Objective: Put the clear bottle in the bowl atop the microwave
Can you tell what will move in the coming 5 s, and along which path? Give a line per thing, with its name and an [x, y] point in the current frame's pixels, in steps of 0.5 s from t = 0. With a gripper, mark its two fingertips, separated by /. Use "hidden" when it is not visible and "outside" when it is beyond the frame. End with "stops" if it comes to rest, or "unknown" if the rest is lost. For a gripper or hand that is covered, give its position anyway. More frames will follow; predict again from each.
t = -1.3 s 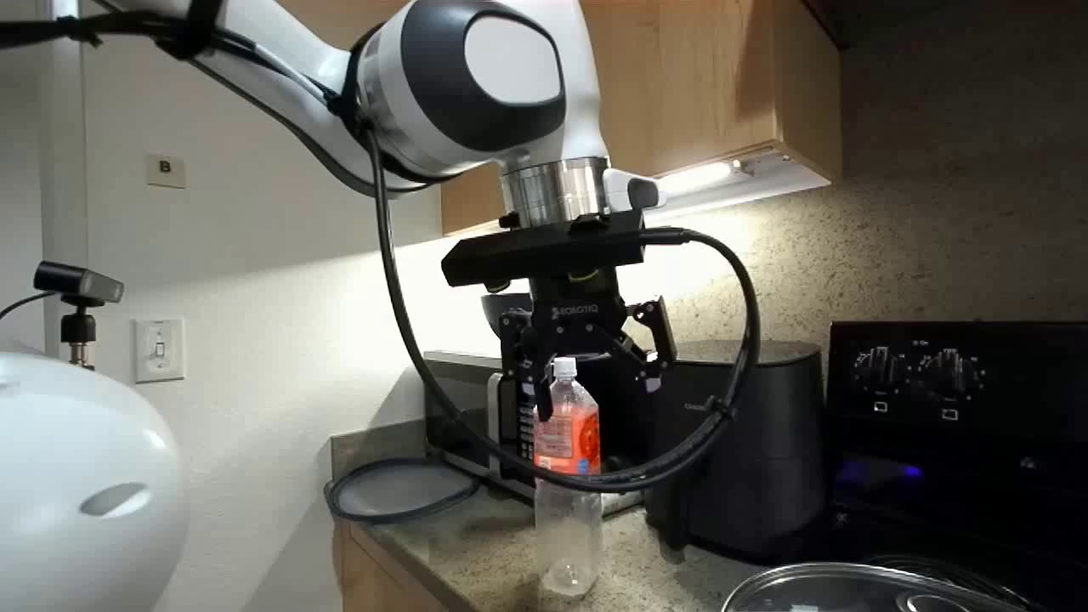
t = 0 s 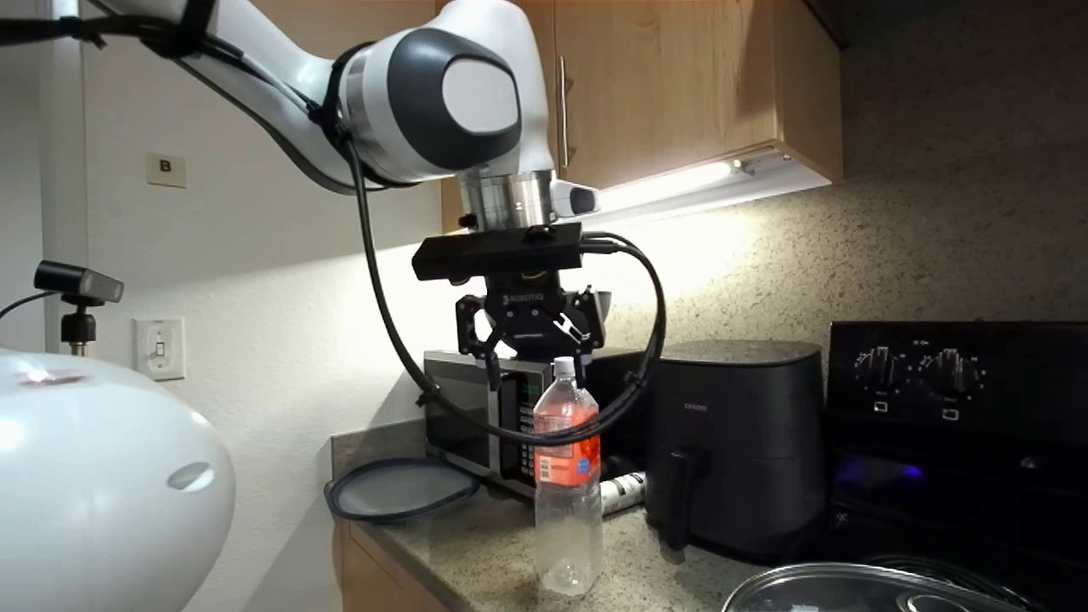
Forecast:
clear plastic bottle with orange label: [568, 479] [568, 479] [568, 479] [568, 479] [568, 479] [568, 479] [568, 479] [566, 477] [564, 472] [561, 441] [560, 315]
black two-finger gripper: [493, 389]/[581, 382] [463, 364]/[544, 357] [476, 360]/[548, 356] [488, 353]/[552, 352] [520, 360]/[574, 356] [542, 368]/[589, 361] [548, 374]/[592, 367] [557, 377]/[587, 371] [563, 375]/[578, 371] [558, 351]/[573, 348] [550, 239]/[564, 235]

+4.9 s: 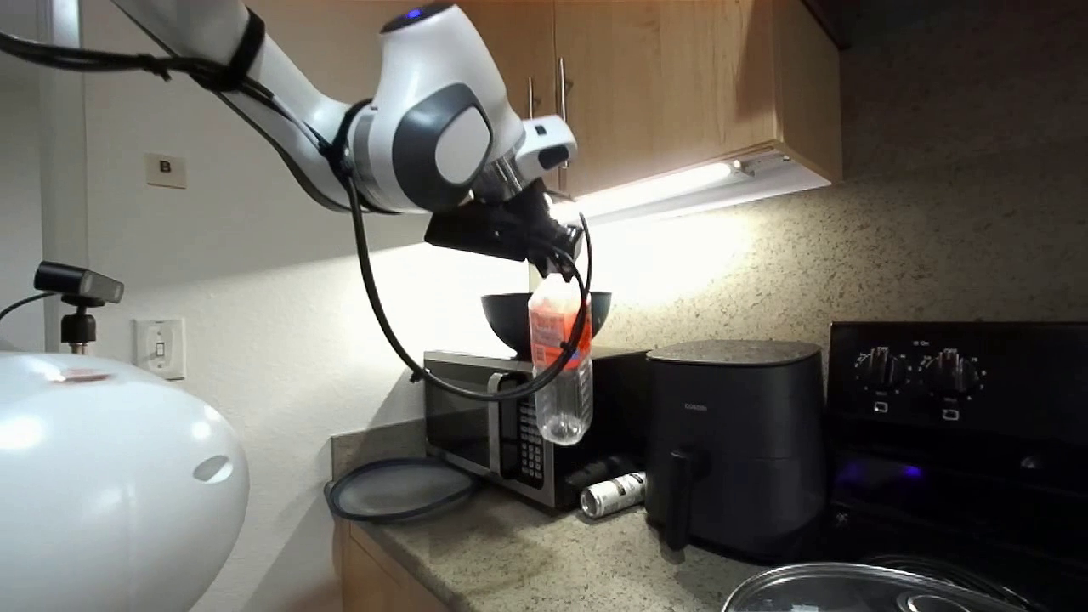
clear plastic bottle with orange label: [561, 352] [558, 220] [564, 177] [513, 201] [500, 213] [512, 205] [523, 195] [524, 204] [530, 221] [534, 241] [536, 254]
black two-finger gripper: [552, 275]/[568, 272] [543, 145]/[556, 142] [547, 104]/[561, 100] [513, 130]/[525, 127] [503, 144]/[515, 141] [512, 137]/[523, 133] [519, 129]/[529, 126] [520, 143]/[530, 139] [528, 162]/[538, 159] [534, 182]/[544, 178] [537, 193]/[547, 189]

